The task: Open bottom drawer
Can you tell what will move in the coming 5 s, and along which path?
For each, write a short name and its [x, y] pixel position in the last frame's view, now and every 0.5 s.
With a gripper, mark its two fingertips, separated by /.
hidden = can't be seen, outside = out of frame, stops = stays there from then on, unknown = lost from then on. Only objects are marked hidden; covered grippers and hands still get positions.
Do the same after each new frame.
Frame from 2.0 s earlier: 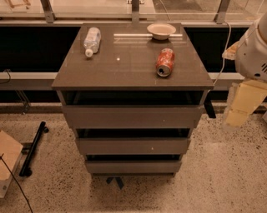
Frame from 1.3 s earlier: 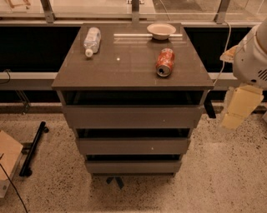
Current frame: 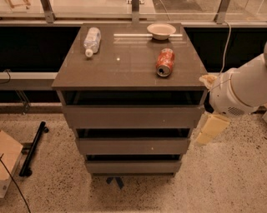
white robot gripper with yellow fingers: [199, 144]/[200, 79] [187, 156]/[192, 92] [181, 166]/[191, 107] [181, 175]/[190, 123] [179, 180]/[190, 133] [177, 181]/[188, 136] [175, 183]/[189, 141] [170, 186]/[185, 148] [166, 188]/[181, 153] [161, 190]/[177, 158] [158, 191]/[173, 161]

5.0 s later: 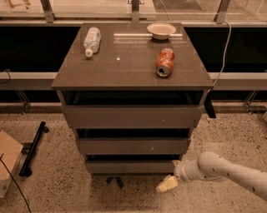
gray drawer: [133, 166] [133, 166] [133, 166] [133, 166] [133, 166] [133, 166] [133, 166] [133, 167] [133, 169] [133, 173] [133, 174]
white robot gripper with yellow fingers: [158, 191]/[173, 161] [156, 189]/[173, 162] [155, 187]/[172, 161] [153, 183]/[170, 161] [152, 180]/[169, 160] [151, 177]/[166, 158] [149, 173]/[164, 156] [150, 171]/[160, 159] [154, 171]/[158, 164] [151, 179]/[155, 172] [149, 186]/[156, 174]

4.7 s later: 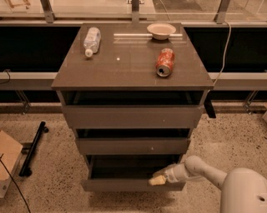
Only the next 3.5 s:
gray drawer: [133, 174] [133, 174] [133, 174] [133, 174] [133, 174] [133, 175] [133, 181] [133, 186]
white robot gripper with yellow fingers: [150, 182]/[154, 175] [148, 188]/[157, 173] [146, 195]/[160, 172] [147, 197]/[159, 171] [149, 199]/[159, 172] [150, 197]/[158, 177] [151, 203]/[156, 185] [151, 210]/[154, 191]

